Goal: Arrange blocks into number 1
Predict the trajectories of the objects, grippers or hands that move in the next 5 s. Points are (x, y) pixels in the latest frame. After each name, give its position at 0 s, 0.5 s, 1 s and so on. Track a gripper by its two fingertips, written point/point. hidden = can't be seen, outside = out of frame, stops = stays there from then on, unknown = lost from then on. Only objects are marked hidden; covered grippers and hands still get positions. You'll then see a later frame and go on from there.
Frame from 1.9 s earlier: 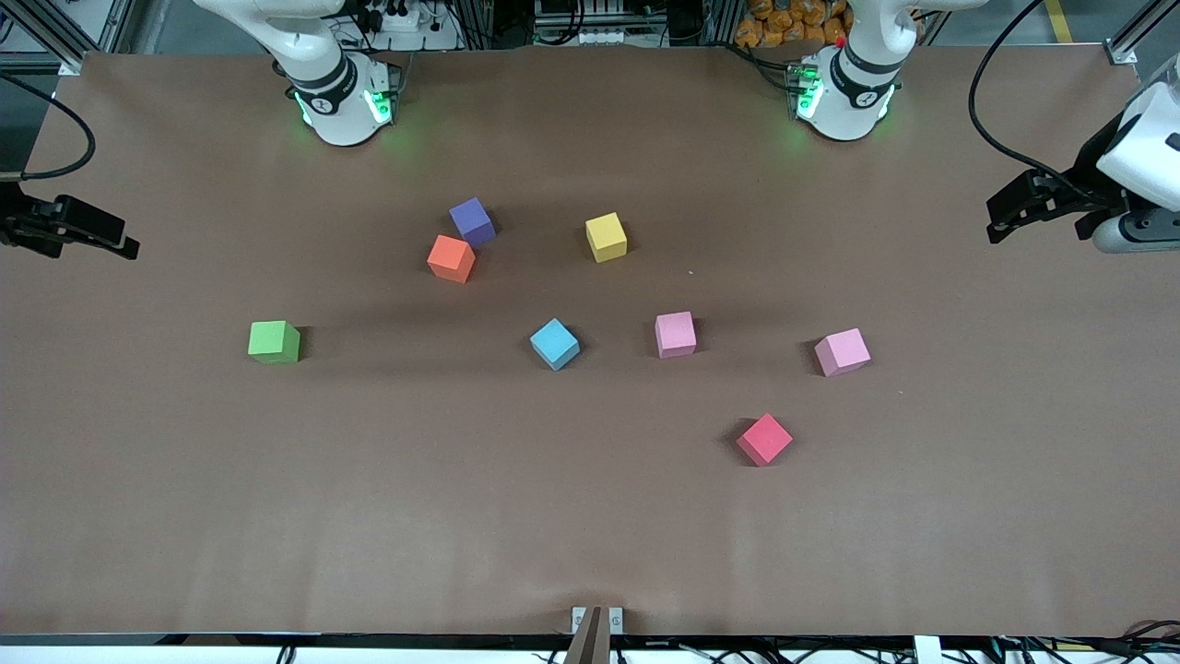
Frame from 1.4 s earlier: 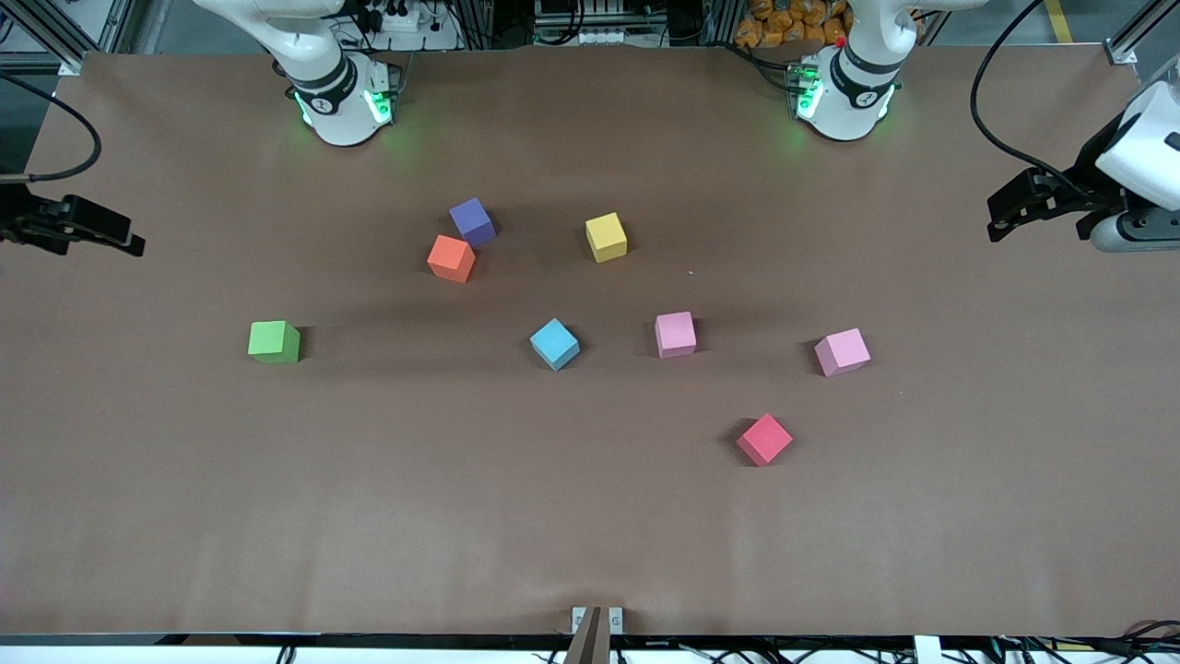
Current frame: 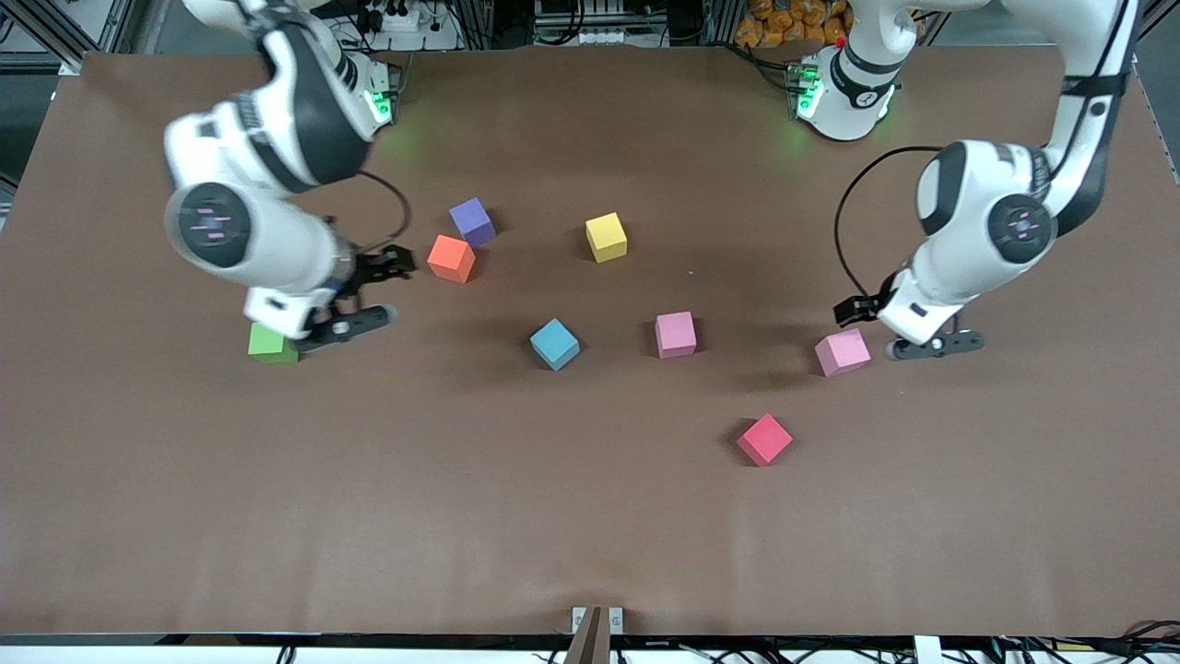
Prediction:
yellow block: (607, 236) (607, 236) (607, 236) (607, 236) (607, 236) (607, 236) (607, 237) (605, 209) (599, 197) (590, 192) (590, 192)
light pink block: (843, 352) (843, 352) (843, 352) (843, 352) (843, 352) (841, 355) (841, 360) (834, 356) (793, 332) (765, 314) (765, 315)
robot's left gripper: (843, 325)/(895, 318) (828, 341)/(877, 335) (830, 351)/(878, 340) (824, 357)/(870, 344) (818, 360)/(863, 348) (823, 359)/(852, 351) (824, 365)/(854, 357) (821, 364)/(852, 357) (767, 322)/(800, 318) (748, 311)/(780, 307) (750, 312)/(782, 308)
robot's right gripper: (352, 292)/(409, 273) (477, 262)/(528, 248) (530, 222)/(577, 206) (560, 224)/(605, 210) (581, 229)/(626, 217) (587, 232)/(630, 220) (594, 240)/(621, 233) (593, 199)/(621, 197) (582, 180)/(610, 178) (578, 182)/(605, 183) (571, 176)/(615, 177)

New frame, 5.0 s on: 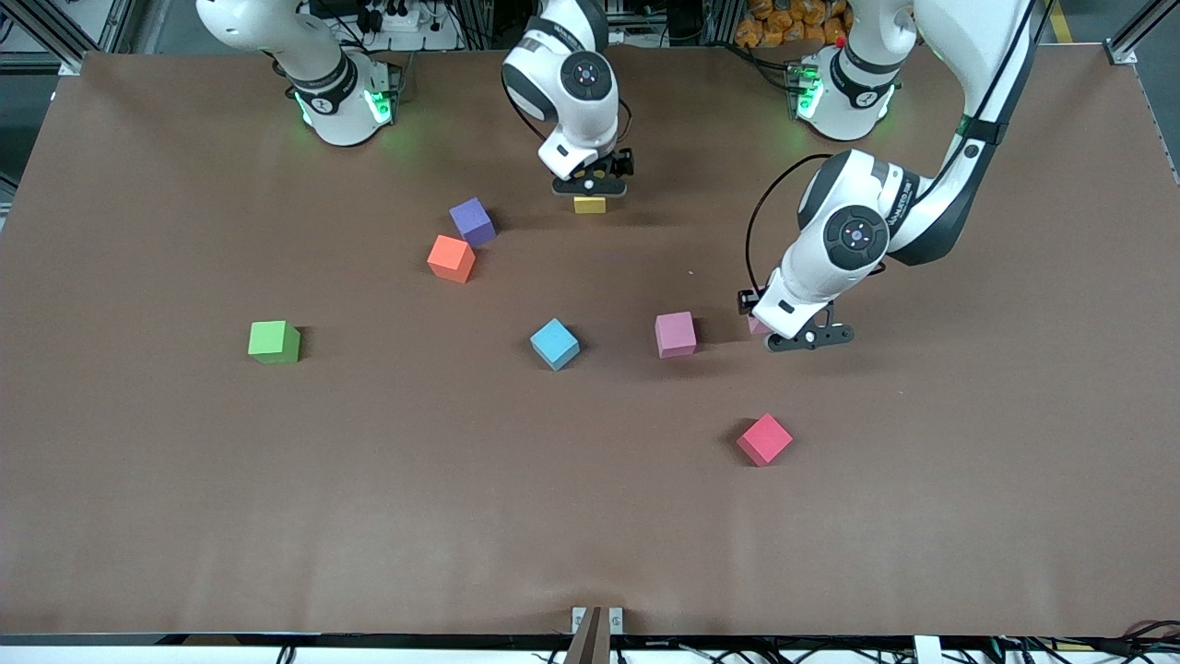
light pink block: (767, 315) (749, 308) hidden hidden hidden hidden hidden hidden (584, 223) stops
robot's left gripper: (750, 312)/(782, 308) (729, 304)/(761, 299) (646, 260)/(677, 255) (590, 250)/(619, 247) (585, 250)/(613, 247) (578, 244)/(606, 242) (574, 239)/(602, 237) (570, 228)/(598, 228) (568, 224)/(599, 224) (561, 235)/(607, 233) (634, 320)/(685, 306)
robot's right gripper: (571, 177)/(615, 178) (522, 179)/(572, 177) (422, 234)/(475, 235) (385, 265)/(432, 278) (395, 261)/(440, 277) (420, 255)/(463, 271) (429, 255)/(472, 267) (436, 257)/(470, 266) (440, 259)/(468, 267) (422, 265)/(451, 269) (439, 262)/(469, 262)

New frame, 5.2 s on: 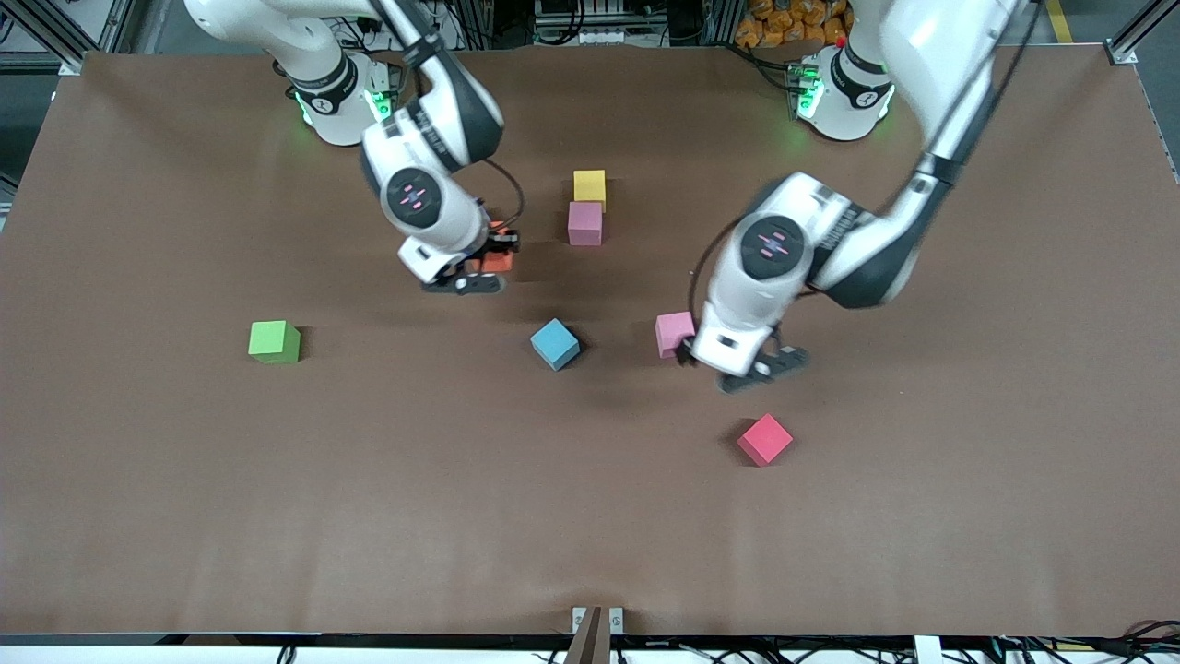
orange block: (492, 251) (544, 253) (581, 254) stops
crimson block: (765, 439) (765, 439) (765, 439) (764, 442) (763, 444) (762, 444) (735, 423) hidden hidden (579, 289) (576, 276)
robot's left gripper: (692, 362)/(743, 343) (740, 417)/(779, 383) (764, 449)/(795, 409) (752, 462)/(781, 423) (747, 456)/(774, 429) (750, 455)/(772, 434) (724, 438)/(748, 419) (638, 376)/(667, 361) (574, 315)/(605, 308) (558, 296)/(588, 294) (558, 280)/(587, 279)
robot's right gripper: (476, 250)/(507, 250) (529, 253)/(559, 254) (565, 252)/(594, 253) (577, 244)/(606, 244) (572, 244)/(601, 244) (563, 247)/(606, 248) (525, 275)/(574, 282) (419, 299)/(471, 296) (356, 320)/(405, 325) (344, 324)/(392, 330) (371, 320)/(417, 328)

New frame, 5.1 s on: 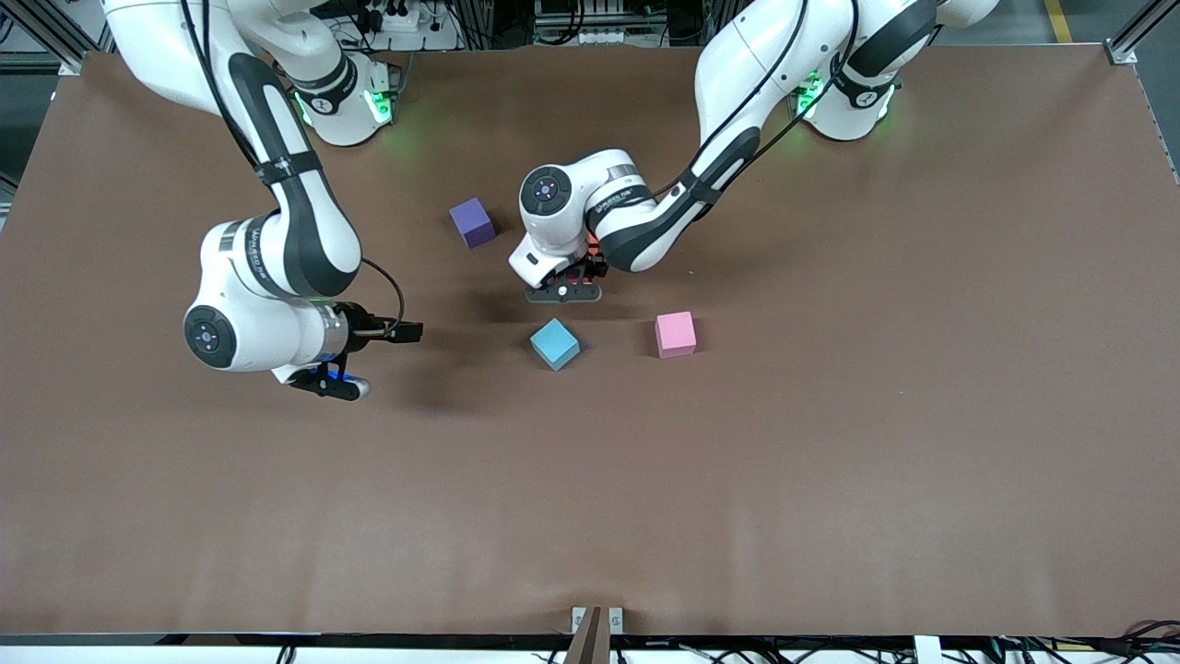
light blue block: (555, 343) (555, 343) (555, 343) (555, 343) (555, 343) (555, 343) (555, 343) (555, 343) (556, 342) (558, 334) (574, 319)
robot's left gripper: (558, 278)/(586, 278) (558, 274)/(590, 274) (553, 287)/(600, 282) (624, 343)/(676, 327) (708, 388)/(756, 363) (796, 423)/(844, 397) (860, 436)/(912, 410) (894, 406)/(953, 389) (940, 351)/(1004, 340) (972, 305)/(1040, 293) (987, 276)/(1065, 276)
robot's right gripper: (374, 320)/(419, 328) (404, 322)/(445, 338) (414, 325)/(454, 345) (438, 322)/(476, 347) (498, 316)/(535, 344) (515, 318)/(552, 345) (521, 325)/(558, 354) (528, 327)/(564, 357) (532, 326)/(567, 355) (542, 333)/(567, 348) (566, 305)/(595, 311)

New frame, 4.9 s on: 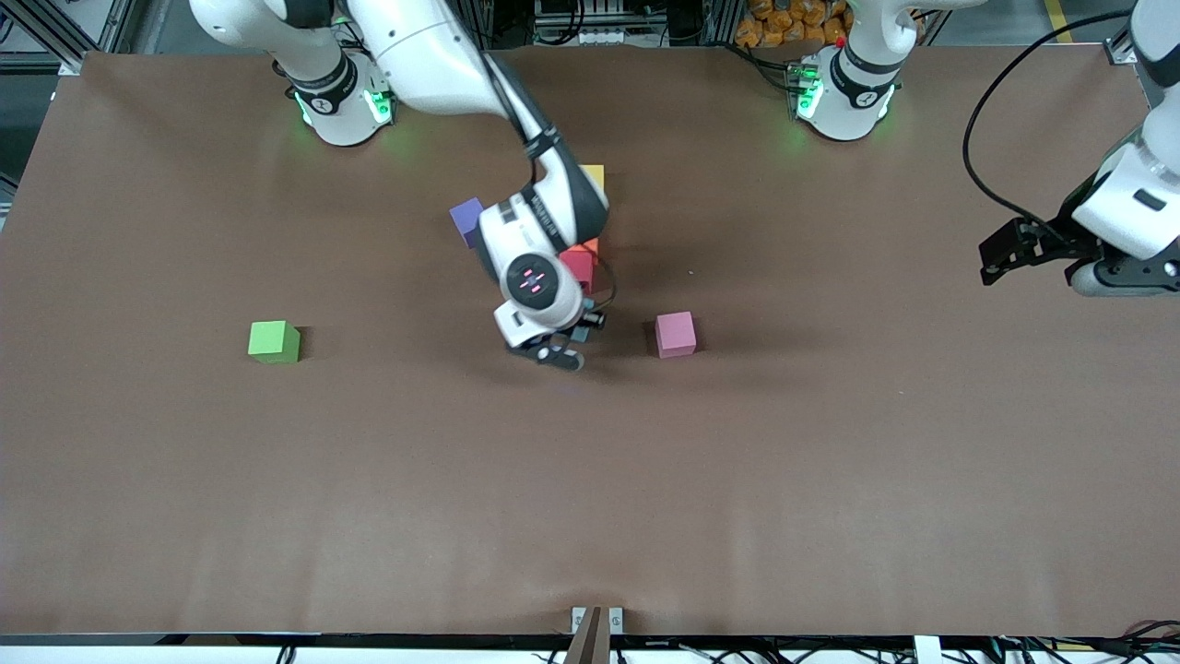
light blue block: (573, 323) (575, 309) (570, 301) stops
robot's right gripper: (558, 315)/(587, 323) (562, 299)/(591, 304) (556, 296)/(586, 300) (543, 300)/(590, 305) (471, 295)/(523, 284) (376, 306)/(436, 284) (218, 268)/(290, 265) (89, 220)/(162, 233) (46, 199)/(119, 216) stops

